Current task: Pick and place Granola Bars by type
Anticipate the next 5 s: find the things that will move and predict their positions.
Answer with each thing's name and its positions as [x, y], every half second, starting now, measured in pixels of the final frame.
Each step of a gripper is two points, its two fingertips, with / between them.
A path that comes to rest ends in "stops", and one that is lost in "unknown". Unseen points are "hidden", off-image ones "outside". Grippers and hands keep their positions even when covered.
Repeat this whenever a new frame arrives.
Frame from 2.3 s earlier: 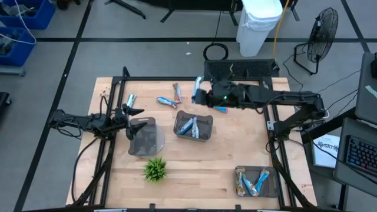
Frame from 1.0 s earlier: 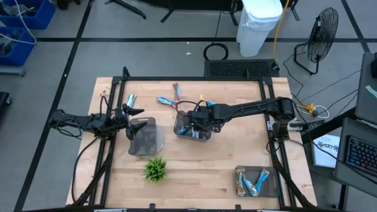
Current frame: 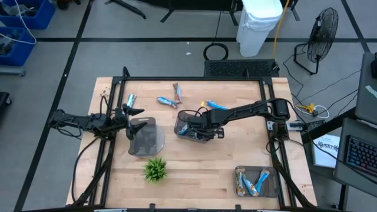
robot's left gripper: [144, 110]/[147, 122] [144, 110]/[147, 122] [144, 110]/[147, 122] [144, 110]/[147, 122] [144, 110]/[147, 122] [144, 110]/[147, 122] [142, 108]/[144, 119] [132, 94]/[139, 105] [124, 81]/[137, 88] [115, 89]/[129, 91] [117, 92]/[130, 95]
robot's right gripper: [201, 137]/[204, 137] [198, 134]/[206, 135] [195, 123]/[204, 122] [187, 114]/[194, 109] [183, 116]/[188, 108] [178, 115]/[181, 105] [177, 114]/[181, 104] [178, 114]/[181, 104] [178, 114]/[181, 104] [179, 128]/[179, 117] [182, 135]/[180, 125]

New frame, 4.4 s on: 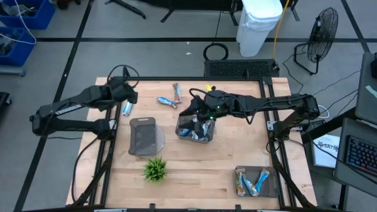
blue and orange granola bar: [129, 105] [129, 105] [129, 105] [129, 105] [130, 105] [132, 105] [140, 101] [153, 94] [168, 90] [182, 93] [188, 98]
robot's left gripper: [116, 88]/[131, 91] [115, 92]/[129, 95] [121, 99]/[134, 102] [122, 108]/[134, 110] [126, 109]/[137, 111] [130, 110]/[133, 111] [136, 110]/[137, 110] [152, 101]/[153, 101] [170, 95]/[170, 96] [184, 97]/[185, 98] [191, 103]/[191, 104]
robot's right gripper: [179, 125]/[179, 114] [182, 134]/[180, 124] [182, 135]/[180, 125] [182, 135]/[180, 125] [182, 135]/[180, 125] [182, 128]/[181, 119] [193, 114]/[191, 104] [206, 102]/[206, 91] [221, 108]/[220, 98] [233, 107]/[234, 98] [239, 105]/[235, 96]

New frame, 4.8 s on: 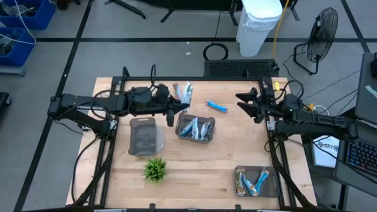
blue and orange granola bar: [187, 97] [191, 100] [195, 103] [196, 107] [196, 111] [197, 111] [198, 111] [199, 111] [210, 110] [227, 130] [238, 145]
robot's left gripper: [189, 102]/[190, 103] [196, 107]/[196, 108] [199, 109]/[199, 110] [199, 111]/[199, 112] [200, 116]/[200, 117] [200, 116]/[200, 117] [199, 116]/[200, 117] [199, 109]/[200, 114] [199, 103]/[200, 116] [198, 102]/[198, 111] [197, 98]/[197, 106]
robot's right gripper: [238, 102]/[236, 94] [237, 107]/[231, 98] [228, 111]/[222, 101] [210, 115]/[205, 105] [207, 114]/[202, 103] [198, 113]/[193, 103] [196, 110]/[195, 108] [199, 111]/[198, 110] [209, 111]/[209, 111] [225, 130]/[224, 130] [239, 149]/[239, 149]

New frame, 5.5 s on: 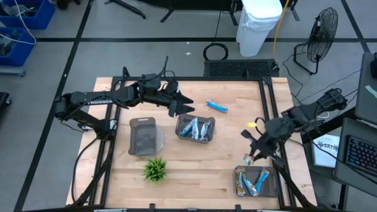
blue and orange granola bar: [249, 160] [257, 180] [254, 183] stops
robot's left gripper: [193, 101]/[195, 108] [192, 94]/[196, 99] [192, 93]/[196, 97] [192, 93]/[196, 97] [192, 93]/[196, 97] [193, 94]/[196, 99] [192, 87]/[196, 94] [190, 77]/[193, 89] [190, 85]/[191, 100] [181, 86]/[184, 100] [177, 88]/[181, 102]
robot's right gripper: [247, 164]/[247, 164] [258, 181]/[258, 180] [257, 188]/[257, 188] [255, 188]/[255, 188] [257, 188]/[255, 187] [262, 190]/[254, 189] [247, 179]/[240, 172] [223, 123]/[226, 112] [216, 94]/[221, 87] [215, 95]/[219, 89] [215, 104]/[219, 98]

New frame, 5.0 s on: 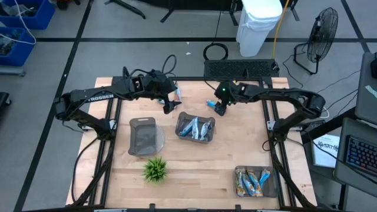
blue and pink granola bar: [217, 107] [217, 107] [217, 106] [216, 97] [206, 78] [197, 78] [189, 83] [183, 86] [180, 88] [177, 90] [163, 102]
robot's left gripper: [177, 88]/[181, 102] [177, 89]/[182, 102] [177, 89]/[182, 103] [179, 88]/[183, 101] [186, 79]/[189, 94] [184, 69]/[187, 85] [186, 75]/[187, 89] [186, 79]/[187, 86] [186, 82]/[186, 83] [184, 84]/[184, 85] [168, 99]/[168, 100]
robot's right gripper: [215, 104]/[219, 98] [215, 109]/[218, 103] [217, 107]/[218, 105] [217, 99]/[217, 98] [209, 78]/[209, 78] [192, 80]/[192, 80] [186, 85]/[186, 85] [185, 87]/[185, 87] [185, 90]/[186, 86] [197, 87]/[199, 75] [197, 89]/[199, 77]

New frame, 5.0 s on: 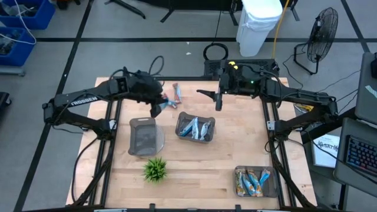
blue and pink granola bar: [163, 102] [148, 111] hidden [144, 131] stops
robot's left gripper: [168, 99]/[168, 100] [150, 111]/[151, 111] [149, 120]/[149, 121] [149, 128]/[149, 129] [148, 130]/[148, 131] [147, 126]/[149, 131] [146, 117]/[149, 127] [156, 102]/[158, 113] [155, 92]/[157, 102] [158, 83]/[160, 92] [159, 83]/[160, 92]
robot's right gripper: [197, 89]/[199, 77] [198, 89]/[199, 77] [198, 88]/[199, 77] [198, 88]/[199, 77] [198, 89]/[199, 77] [198, 88]/[199, 77] [198, 88]/[199, 77] [206, 91]/[209, 83] [221, 111]/[221, 103] [229, 115]/[228, 108] [236, 109]/[237, 102]

